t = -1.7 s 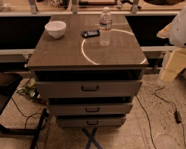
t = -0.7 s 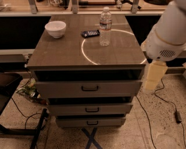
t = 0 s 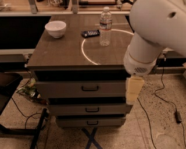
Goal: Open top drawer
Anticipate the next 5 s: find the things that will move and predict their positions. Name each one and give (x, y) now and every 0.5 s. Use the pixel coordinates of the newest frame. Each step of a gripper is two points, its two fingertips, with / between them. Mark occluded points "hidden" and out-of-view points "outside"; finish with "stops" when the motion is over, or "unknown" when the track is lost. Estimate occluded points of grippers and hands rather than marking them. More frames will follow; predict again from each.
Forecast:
gray drawer with black handle: (89, 85) (89, 85) (89, 85) (89, 85) (89, 85) (89, 85) (88, 86) (88, 88) (88, 90) stops
robot gripper: (129, 104)/(131, 101) (121, 111)/(122, 109) (112, 114)/(114, 113) (104, 115)/(105, 115) (95, 117)/(97, 117) (92, 117)/(94, 117) (91, 110)/(92, 111) (90, 102)/(91, 106) (90, 102)/(91, 105) (91, 102)/(92, 105) (91, 104)/(93, 107)

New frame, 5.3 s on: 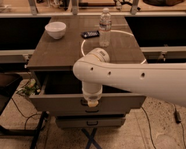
gray drawer with black handle: (88, 92) (88, 93) (88, 93) (88, 93) (88, 93) (88, 93) (88, 93) (89, 95) (88, 98) (88, 102) (88, 103)
robot gripper: (92, 104)/(93, 107) (92, 103)/(94, 105) (93, 96)/(95, 97) (97, 88)/(99, 90) (105, 81)/(107, 83) (111, 82)/(113, 84) (116, 88)/(117, 90) (116, 97)/(118, 99) (116, 101)/(118, 103) (115, 109)/(116, 111) (113, 112)/(115, 114)

